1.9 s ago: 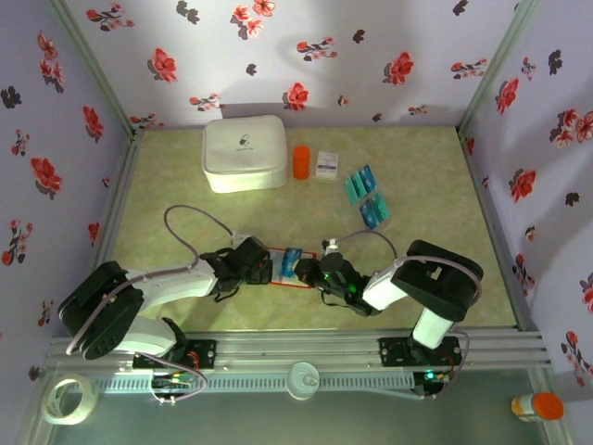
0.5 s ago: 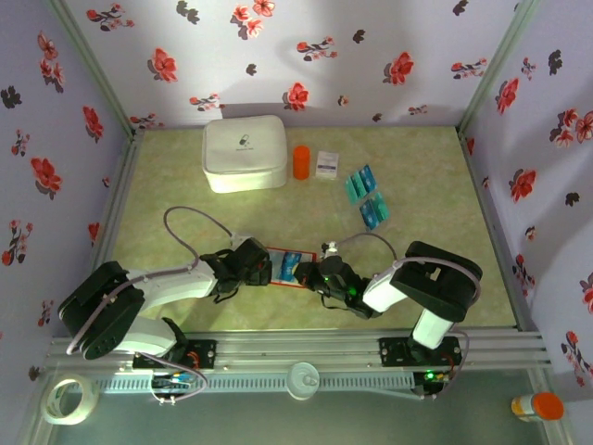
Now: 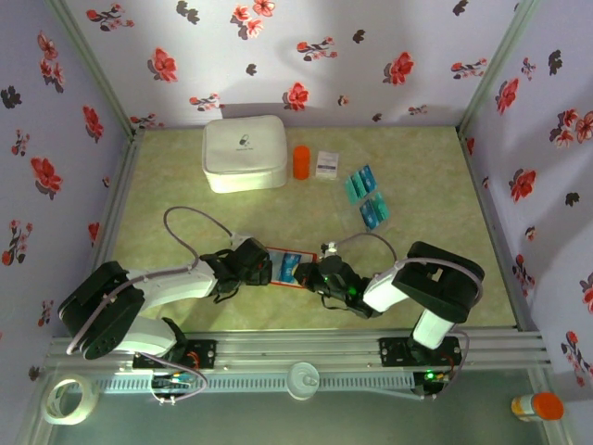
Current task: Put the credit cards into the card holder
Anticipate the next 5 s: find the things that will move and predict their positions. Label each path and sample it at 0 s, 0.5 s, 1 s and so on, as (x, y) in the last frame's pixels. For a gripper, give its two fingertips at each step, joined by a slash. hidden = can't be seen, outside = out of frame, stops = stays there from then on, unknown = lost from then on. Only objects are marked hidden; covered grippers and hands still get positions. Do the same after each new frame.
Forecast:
blue credit card: (290, 268) (288, 268) (283, 267) (282, 268) (280, 268) (274, 267) (272, 267) stops
robot's left gripper: (232, 267)/(264, 268) (232, 267)/(264, 268) (231, 267)/(263, 268) (228, 269)/(260, 269) (227, 269)/(260, 269) (227, 267)/(259, 265) (221, 270)/(253, 268) stops
robot's right gripper: (295, 271)/(295, 271) (293, 271)/(293, 271) (287, 270)/(288, 271) (291, 270)/(299, 272) (289, 269)/(292, 270) (281, 267)/(282, 267) (281, 264)/(282, 264) (282, 266)/(283, 266) (279, 268)/(279, 268) (279, 267)/(280, 267) (282, 260)/(282, 260)

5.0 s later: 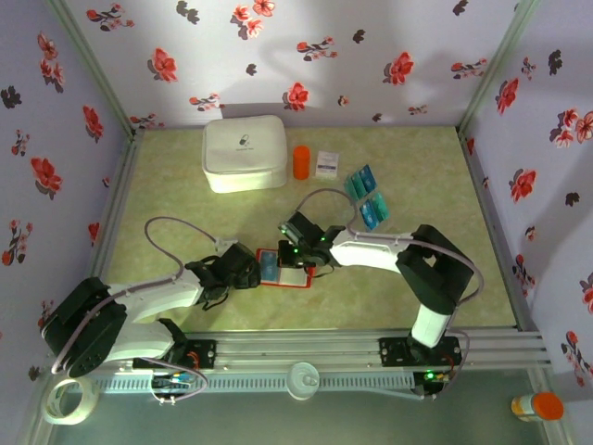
robot's left gripper: (220, 273)/(252, 270) (219, 272)/(251, 269) (224, 256)/(256, 252) (242, 258)/(274, 257) (250, 262)/(282, 263) (248, 267)/(280, 268) (248, 268)/(280, 269) (249, 267)/(280, 268) (249, 267)/(280, 268) (250, 266)/(282, 268) (253, 270)/(284, 272)
robot's right gripper: (282, 260)/(282, 260) (282, 262)/(283, 262) (295, 260)/(296, 260) (303, 261)/(304, 261) (302, 260)/(302, 260) (297, 259)/(297, 259) (298, 259)/(298, 259) (301, 255)/(301, 255) (298, 258)/(298, 258) stops

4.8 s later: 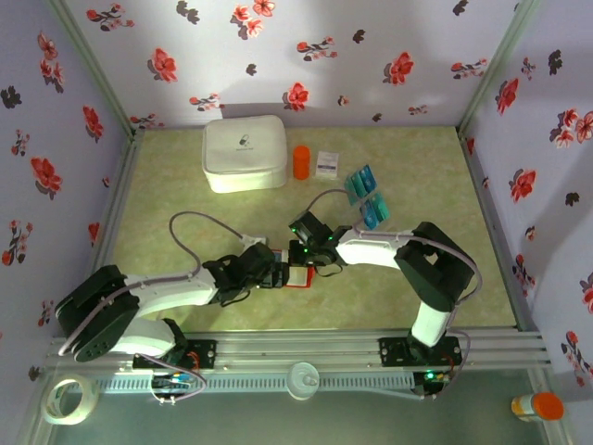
robot's left gripper: (252, 268)/(283, 269) (253, 270)/(284, 272) (254, 271)/(280, 273) (254, 271)/(279, 273) (254, 270)/(280, 272) (245, 263)/(276, 265) (219, 261)/(251, 259) (214, 260)/(246, 255) (217, 263)/(249, 259) (222, 263)/(254, 259) (225, 265)/(257, 262)
robot's right gripper: (294, 258)/(294, 258) (293, 258)/(294, 258) (293, 258)/(293, 258) (289, 254)/(299, 255) (287, 256)/(300, 258) (280, 254)/(294, 257) (257, 250)/(274, 252) (256, 257)/(272, 260) (265, 249)/(280, 253) (261, 249)/(275, 254) (259, 249)/(272, 255)

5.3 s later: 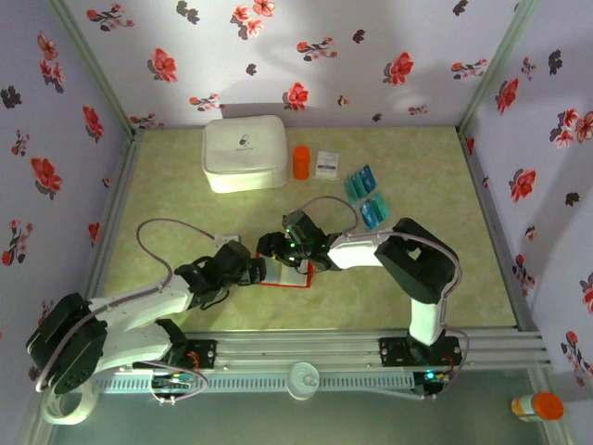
robot's right gripper: (259, 249)/(272, 255) (259, 249)/(271, 255) (263, 250)/(276, 255) (279, 258)/(279, 258) (276, 261)/(276, 261) (275, 261)/(276, 261) (274, 260)/(275, 260) (279, 248)/(284, 249) (329, 215)/(341, 216) (366, 212)/(378, 211) (373, 211)/(382, 210)

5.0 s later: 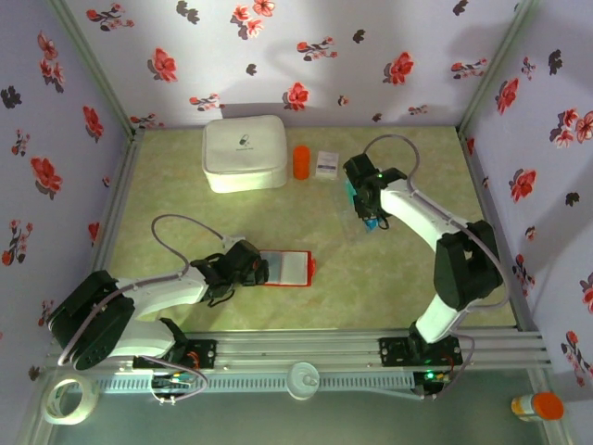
blue credit card: (369, 215) (368, 212) (355, 215) (326, 230) (297, 244) (278, 255) (277, 257) (276, 257) (285, 247) (300, 230) (331, 215)
robot's right gripper: (373, 211)/(382, 210) (371, 213)/(375, 213) (368, 208)/(368, 208) (338, 205)/(338, 205) (296, 244)/(296, 244) (284, 254)/(285, 254) (283, 255)/(283, 255) (283, 255)/(283, 255) (282, 256)/(282, 256) (283, 252)/(284, 252) (352, 197)/(352, 198)

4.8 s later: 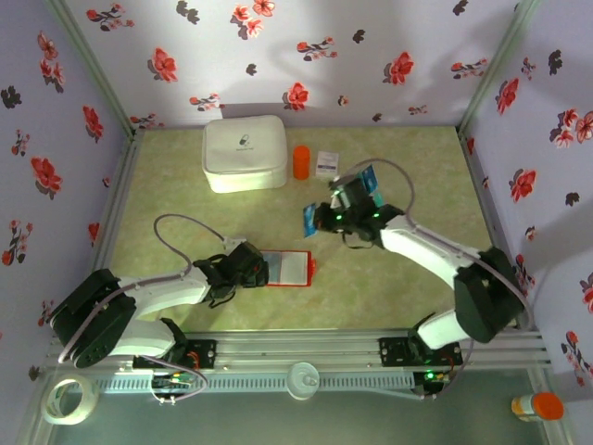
blue credit card: (309, 220) (363, 207) (380, 206) stops
robot's right gripper: (315, 219)/(316, 219) (370, 198)/(371, 198) (386, 202)/(387, 202) (382, 201)/(383, 201) (388, 196)/(388, 196) (387, 200)/(387, 200) (387, 202)/(388, 202) (386, 206)/(388, 206) (375, 194)/(388, 193) (356, 182)/(366, 181) (358, 187)/(365, 186)

